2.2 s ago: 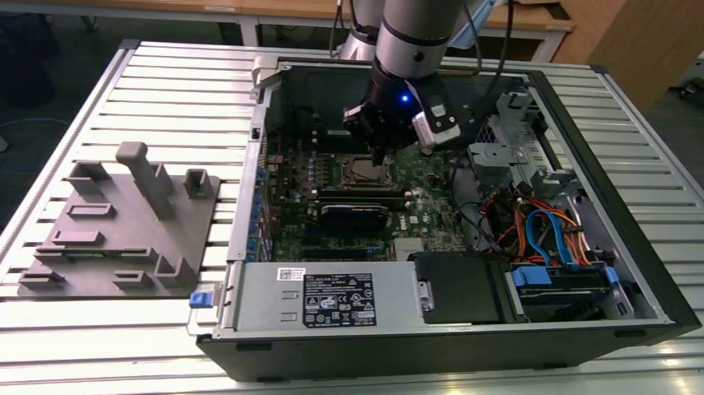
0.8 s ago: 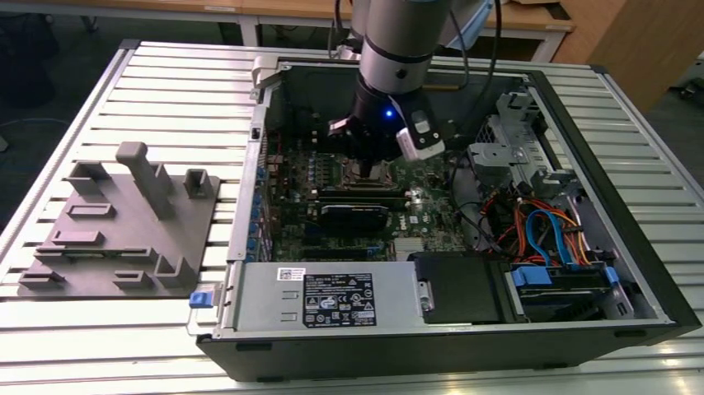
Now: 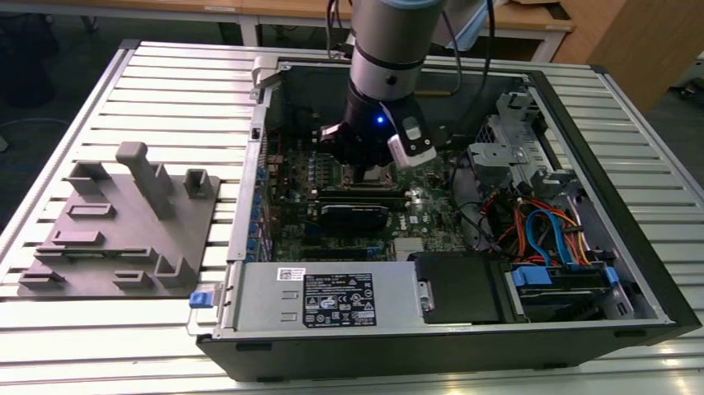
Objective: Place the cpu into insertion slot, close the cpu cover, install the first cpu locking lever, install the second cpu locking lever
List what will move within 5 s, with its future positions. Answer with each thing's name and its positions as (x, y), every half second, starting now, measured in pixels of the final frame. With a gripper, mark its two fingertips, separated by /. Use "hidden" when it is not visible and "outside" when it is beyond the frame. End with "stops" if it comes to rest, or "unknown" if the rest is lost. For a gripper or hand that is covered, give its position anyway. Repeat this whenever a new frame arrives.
gripper: (357, 185)/(356, 185) (352, 187)/(352, 187) (351, 188)/(351, 188) (350, 189)/(350, 189) (350, 190)/(349, 190) (348, 192)/(348, 192) stops

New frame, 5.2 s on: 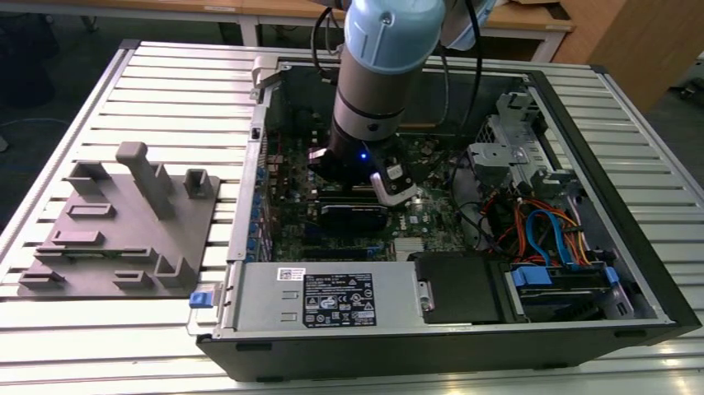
gripper: (345, 196)/(345, 196) (345, 196)/(345, 196) (345, 196)/(345, 196) (344, 195)/(344, 195) (342, 194)/(342, 194) (341, 192)/(340, 192) (340, 190)/(339, 190) (339, 189)/(338, 189) (338, 188)/(338, 188) (338, 183)/(337, 183) (338, 179)/(337, 179)

